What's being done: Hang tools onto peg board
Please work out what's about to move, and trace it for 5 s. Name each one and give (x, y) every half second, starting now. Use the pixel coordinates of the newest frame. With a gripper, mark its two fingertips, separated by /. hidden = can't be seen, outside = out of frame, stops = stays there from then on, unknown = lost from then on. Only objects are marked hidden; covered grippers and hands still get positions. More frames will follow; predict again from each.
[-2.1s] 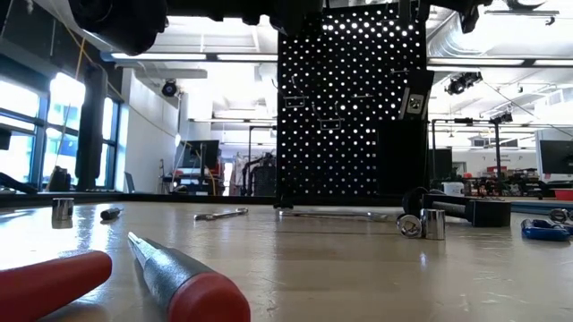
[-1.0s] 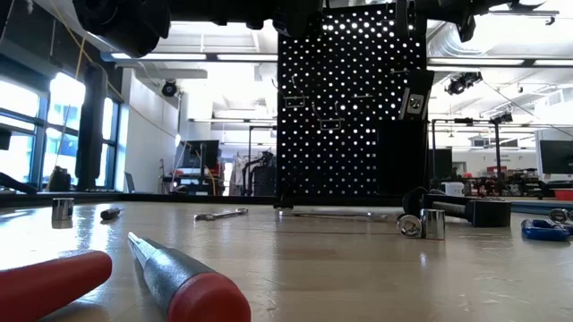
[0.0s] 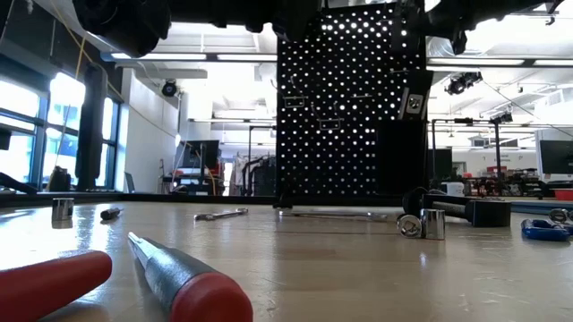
robot's left gripper: (307, 7)/(316, 10) (301, 10)/(310, 14) (272, 16)/(280, 26) (275, 26)/(281, 37) outside/(305, 2) outside outside outside (174, 28)/(162, 18) (170, 73)/(160, 66) (156, 72)/(146, 67)
robot's right gripper: (404, 37)/(404, 39) (407, 39)/(408, 47) (430, 23)/(431, 40) outside/(444, 9) outside outside outside outside (354, 15)/(343, 48) (321, 76)/(318, 95) (310, 75)/(315, 88)

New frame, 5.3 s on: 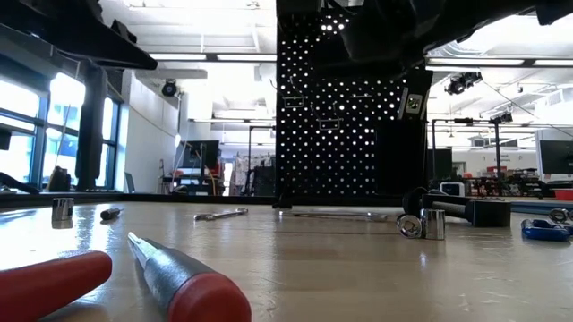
robot's left gripper: (158, 65)/(150, 61) (163, 56)/(165, 55) (161, 38)/(165, 39) stops
robot's right gripper: (307, 70)/(315, 82) (314, 67)/(331, 77) (314, 52)/(334, 64) (271, 37)/(294, 44) (272, 31)/(297, 37) (277, 30)/(302, 40) (293, 27)/(319, 39) (302, 25)/(328, 39) (302, 24)/(327, 38) (299, 22)/(325, 34) outside/(324, 9)

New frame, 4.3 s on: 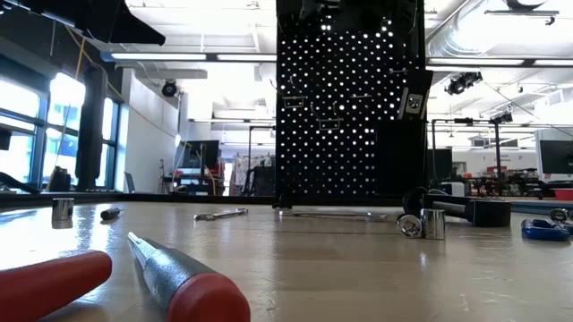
chrome socket: (63, 208) (63, 208) (63, 208) (63, 208) (63, 208) (63, 208) (63, 208) (63, 209) (62, 209) (86, 161) (122, 89)
robot's left gripper: (162, 36)/(166, 38) (162, 36)/(166, 38) (162, 36)/(166, 38) (163, 36)/(166, 38) (171, 32)/(173, 31) (128, 109)/(120, 106) (48, 174)/(29, 171) (75, 198)/(51, 204) (71, 217)/(56, 222) (84, 192)/(77, 193) outside
robot's right gripper: (301, 25)/(327, 37) (295, 12)/(321, 23) outside outside outside outside outside outside outside outside outside

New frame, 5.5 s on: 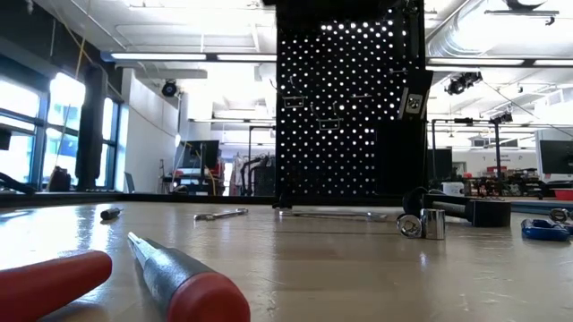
robot's left gripper: outside outside (308, 6)/(310, 4) (308, 3)/(311, 1) outside outside outside (194, 23)/(181, 15) (206, 75)/(195, 66) (218, 113)/(207, 107) (223, 117)/(213, 111)
robot's right gripper: (261, 21)/(274, 37) (268, 78)/(275, 85) (279, 95)/(286, 98) (279, 95)/(286, 98) (280, 94)/(287, 98) (332, 152)/(337, 146) (430, 137)/(437, 132) (516, 129)/(525, 125) (520, 182)/(540, 180) (474, 213)/(499, 213) (465, 215)/(477, 215)

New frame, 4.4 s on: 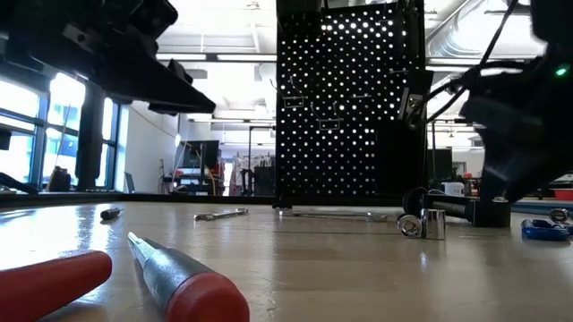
black screw clamp: (457, 207) (454, 207) (450, 207) (445, 207) (427, 196) (379, 139) (345, 73) (330, 40) (324, 34) (311, 35) (290, 43)
robot's left gripper: (214, 108)/(204, 102) (219, 120)/(209, 115) (236, 117)/(230, 112) (238, 118)/(233, 113) (250, 110)/(247, 104) (260, 95)/(257, 85) (265, 73)/(262, 58) (270, 58)/(268, 39) (276, 61)/(277, 47) (272, 97)/(275, 89) (254, 73)/(253, 61)
robot's right gripper: (478, 209)/(503, 209) (470, 215)/(488, 214) (459, 215)/(467, 215) (458, 215)/(469, 215) (442, 207)/(448, 207) (390, 145)/(395, 147) (354, 78)/(359, 80) (344, 52)/(350, 54) (336, 41)/(342, 42) (315, 50)/(322, 51) (295, 55)/(301, 56)

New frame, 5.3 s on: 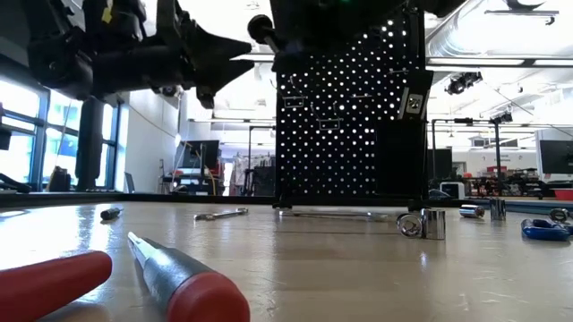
black screw clamp: (281, 44) (280, 32) (280, 28) (280, 24) (277, 27) (275, 31) (273, 34) (273, 37) (260, 43) (245, 56) (244, 59)
robot's left gripper: (254, 63)/(252, 49) (258, 49)/(255, 33) (263, 39)/(262, 24) (262, 40)/(261, 25) (264, 34)/(264, 19) (266, 39)/(268, 26) (274, 38)/(277, 26) (281, 40)/(281, 38) (270, 46)/(270, 45) (250, 55)/(250, 55) (248, 55)/(247, 54)
robot's right gripper: (289, 56)/(296, 56) (291, 44)/(298, 45) (294, 37)/(301, 38) (291, 31)/(298, 32) (287, 35)/(294, 36) (288, 42)/(294, 43) (283, 49)/(290, 50) (282, 56)/(289, 57) (287, 48)/(296, 48) (312, 19)/(322, 18) (320, 3)/(330, 3)

